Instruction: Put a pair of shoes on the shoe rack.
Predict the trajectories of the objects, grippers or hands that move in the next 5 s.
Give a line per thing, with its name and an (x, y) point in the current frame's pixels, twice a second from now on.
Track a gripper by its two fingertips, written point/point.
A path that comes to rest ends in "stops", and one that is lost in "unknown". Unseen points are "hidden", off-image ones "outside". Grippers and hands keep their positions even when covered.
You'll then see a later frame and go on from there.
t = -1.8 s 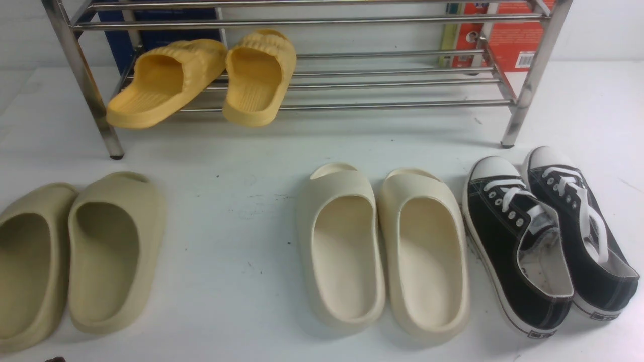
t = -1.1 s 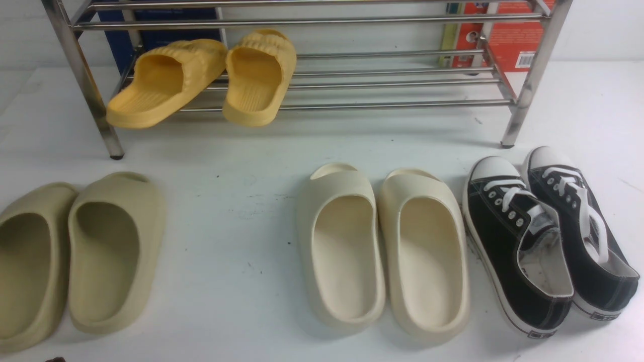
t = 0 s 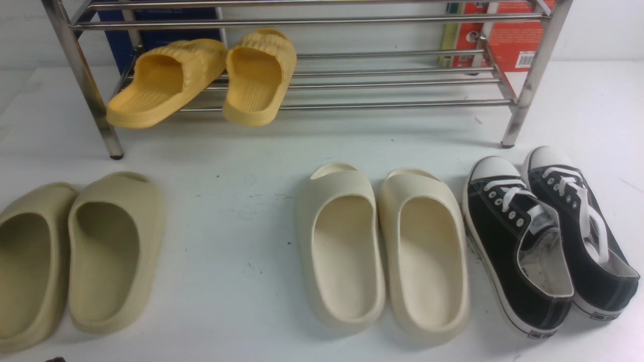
black canvas sneaker: (517, 246) (517, 246) (517, 246) (517, 246) (517, 242) (515, 245) (514, 249) (518, 238) (526, 210) (489, 176) (426, 141)
robot's right gripper: outside (633, 272)/(634, 272) (538, 293)/(580, 286) (510, 299)/(552, 292) (511, 296)/(553, 289) (528, 277)/(581, 269) (501, 270)/(547, 266) (507, 299)/(513, 298) (519, 279)/(521, 279) (460, 173)/(462, 172) (395, 167)/(397, 166)

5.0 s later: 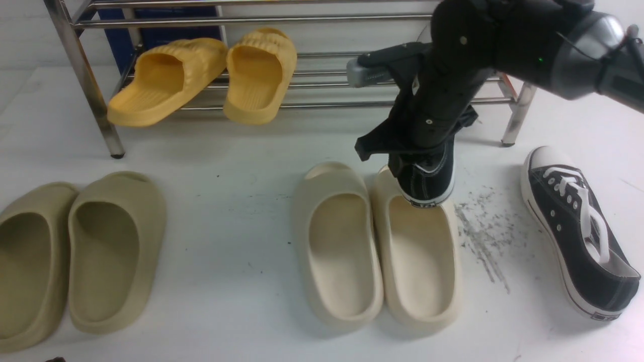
black canvas sneaker: (426, 141) (438, 130) (457, 134) (463, 139) (439, 129) (424, 113) (409, 98) (399, 86) (399, 83) (406, 71) (402, 76)
robot's right gripper: (396, 166)/(398, 166) (406, 168)/(408, 167) (421, 149)/(424, 149) (445, 170)/(448, 169) (415, 152)/(417, 152) (400, 124)/(402, 124) (381, 113)/(383, 112) (377, 107)/(379, 106) (381, 106)/(384, 106) (388, 86)/(391, 85) (378, 79)/(402, 69)

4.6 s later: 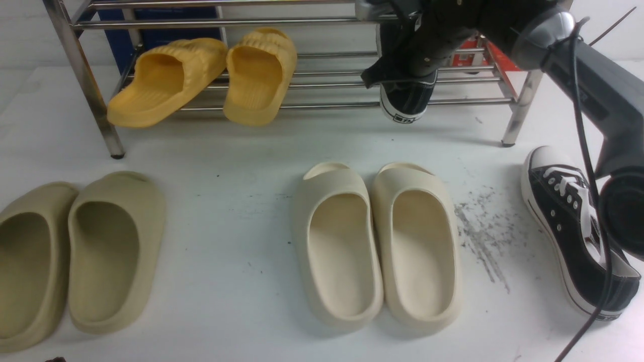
black canvas sneaker: (408, 68) (399, 79) stops
black canvas sneaker: (580, 233) (580, 233) (580, 233) (580, 233) (580, 233) (581, 233) (590, 229) (555, 170) (502, 115) (480, 88) (472, 80)
robot's right gripper: (386, 85)/(392, 82) (379, 75)/(405, 64) (418, 26)/(434, 21) (502, 111)/(514, 106) (587, 252)/(633, 247) (572, 271)/(591, 269) (598, 270)/(601, 270) (532, 203)/(535, 202) (478, 143)/(480, 143) (465, 111)/(467, 111) (452, 101)/(454, 101)

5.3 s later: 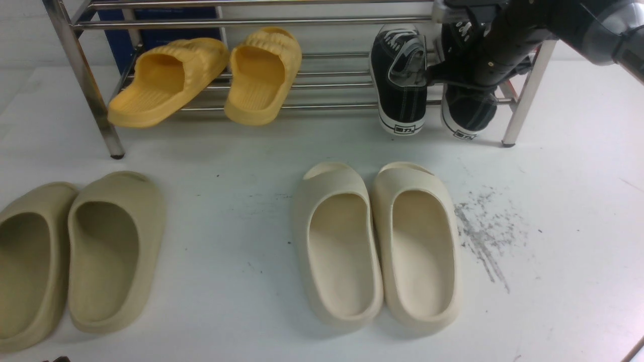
robot's right gripper: (450, 96)/(452, 95) (450, 89)/(453, 89) (443, 78)/(458, 75) (448, 82)/(468, 79) (465, 86)/(486, 82) (512, 66)/(513, 66) (640, 155)/(642, 155) outside outside outside outside

